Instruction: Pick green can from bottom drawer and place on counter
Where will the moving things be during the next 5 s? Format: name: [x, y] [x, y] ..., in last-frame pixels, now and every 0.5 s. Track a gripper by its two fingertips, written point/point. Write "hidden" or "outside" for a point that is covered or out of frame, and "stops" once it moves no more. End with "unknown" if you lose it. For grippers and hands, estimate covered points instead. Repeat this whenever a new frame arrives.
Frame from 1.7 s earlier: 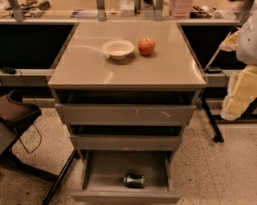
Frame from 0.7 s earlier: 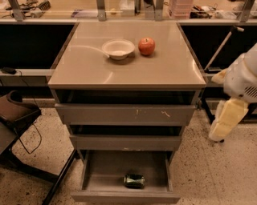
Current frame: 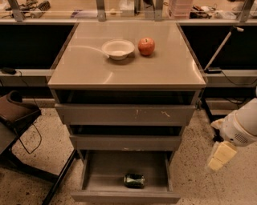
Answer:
gripper with yellow fingers: [210, 169]/[212, 125] [202, 174]/[207, 132] [195, 179]/[202, 139] [154, 186]/[166, 158] [138, 176]/[156, 154] [137, 174]/[156, 154] [139, 182]/[157, 164] [143, 193]/[159, 175] [144, 199]/[160, 179] [138, 193]/[153, 176] [134, 190]/[148, 173]

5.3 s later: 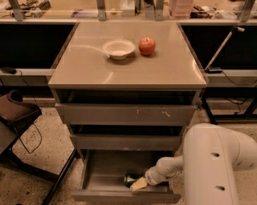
green can: [134, 181] [134, 181] [134, 181] [134, 181] [134, 181] [134, 181] [132, 181] [131, 181] [139, 176] [156, 166] [186, 149]
gripper with yellow fingers: [132, 189]/[145, 172] [127, 186]/[141, 169] [124, 185]/[138, 169] [123, 184]/[136, 169] [122, 187]/[134, 171] [123, 188]/[133, 173] [124, 188]/[132, 175] [127, 187]/[133, 176] [137, 184]/[142, 173] [155, 175]/[160, 165] [182, 158]/[188, 149]

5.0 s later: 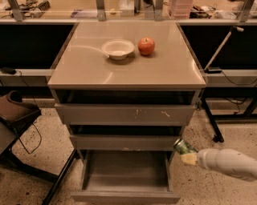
green can: [186, 149] [187, 144] [196, 127] [210, 102] [219, 70] [217, 39] [211, 23] [182, 44] [153, 65] stops
gripper with yellow fingers: [182, 158]/[188, 149] [183, 154]/[189, 145] [190, 136]/[197, 128] [202, 112]/[208, 105] [210, 82]/[215, 75] [208, 54]/[214, 47] [202, 38]/[209, 31] [177, 57]/[183, 49] [152, 76]/[157, 66] stops

